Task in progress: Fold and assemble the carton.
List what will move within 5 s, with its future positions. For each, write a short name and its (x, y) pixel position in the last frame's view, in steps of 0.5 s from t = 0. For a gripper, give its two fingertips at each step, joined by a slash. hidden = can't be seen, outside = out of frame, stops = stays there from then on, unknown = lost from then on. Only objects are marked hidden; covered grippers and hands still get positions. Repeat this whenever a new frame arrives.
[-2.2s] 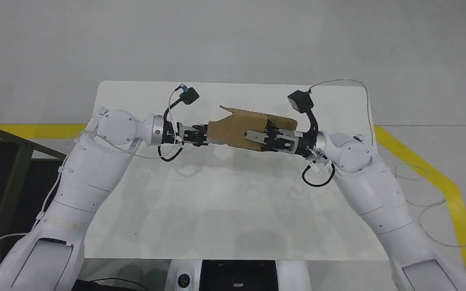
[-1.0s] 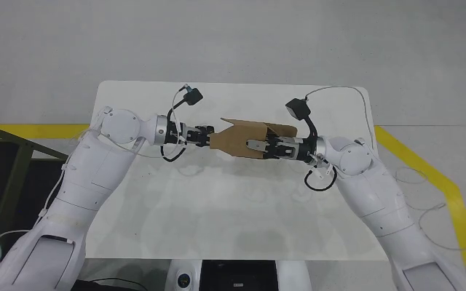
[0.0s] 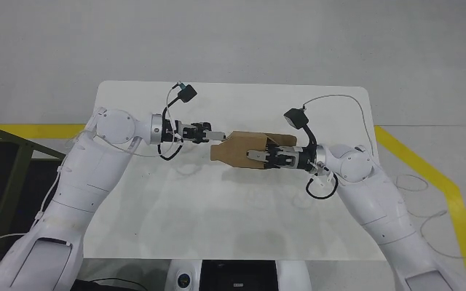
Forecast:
brown cardboard carton: (251, 150) (247, 149) (249, 145) (261, 138) (261, 137) (257, 141) (252, 144) (249, 145) (250, 144) (248, 146) (241, 152)
robot's left gripper: (210, 133)/(224, 137) (213, 137)/(226, 141) (213, 136)/(226, 140) (206, 129)/(216, 131) (210, 136)/(225, 142) (208, 136)/(223, 139) (211, 137)/(227, 140) (216, 139)/(230, 143) (219, 138)/(233, 142) (202, 128)/(217, 135) (193, 130)/(209, 148)
robot's right gripper: (247, 153)/(246, 153) (241, 153)/(241, 153) (241, 151)/(241, 150) (257, 140)/(257, 140) (254, 140)/(254, 140) (249, 144)/(249, 144) (242, 149)/(242, 149) (239, 149)/(239, 149) (240, 148)/(240, 148) (239, 147)/(239, 147) (231, 151)/(234, 151)

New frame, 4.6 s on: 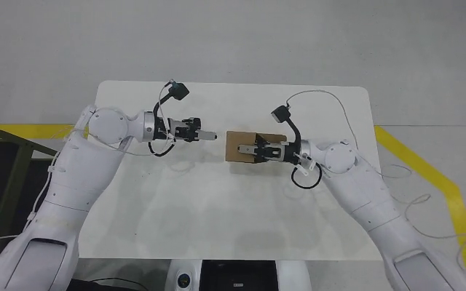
robot's left gripper: (199, 127)/(215, 137) (192, 131)/(208, 150) (192, 131)/(209, 159) (200, 137)/(215, 171) (206, 128)/(219, 167) (210, 125)/(220, 168) (210, 125)/(220, 168) (208, 127)/(217, 170) (219, 126)/(226, 169) (226, 128)/(232, 170) (225, 127)/(233, 169)
robot's right gripper: (238, 148)/(238, 148) (231, 150)/(235, 150) (234, 153)/(239, 150) (249, 152)/(252, 146) (257, 157)/(259, 145) (255, 155)/(257, 148) (257, 149)/(257, 149) (258, 160)/(258, 160) (262, 161)/(262, 161) (256, 160)/(256, 160) (254, 155)/(254, 155)

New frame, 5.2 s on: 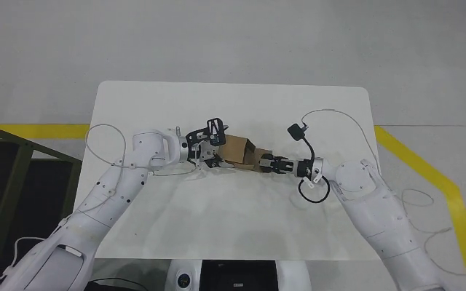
robot's right gripper: (258, 161)/(258, 161) (250, 173)/(250, 173) (243, 164)/(243, 164) (237, 158)/(237, 158) (245, 158)/(245, 158) (258, 151)/(258, 151) (242, 156)/(242, 156) (236, 155)/(236, 155) (254, 152)/(255, 152) (267, 161)/(273, 163) (263, 160)/(271, 162)

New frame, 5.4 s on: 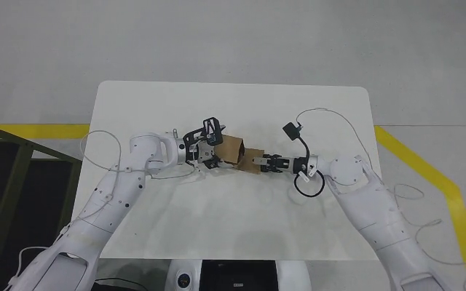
robot's left gripper: (223, 128)/(232, 169) (222, 128)/(232, 169) (222, 129)/(231, 170) (222, 130)/(231, 171) (222, 130)/(231, 170) (222, 130)/(231, 171) (222, 130)/(231, 171) (222, 130)/(231, 171) (221, 130)/(230, 171) (211, 125)/(221, 167) (174, 99)/(194, 138)
robot's right gripper: (253, 160)/(259, 162) (244, 157)/(248, 158) (243, 154)/(246, 156) (244, 147)/(247, 149) (246, 146)/(249, 147) (244, 149)/(247, 149) (243, 148)/(246, 148) (237, 148)/(240, 148) (243, 152)/(246, 152) (255, 156)/(257, 151) (289, 144)/(286, 123)

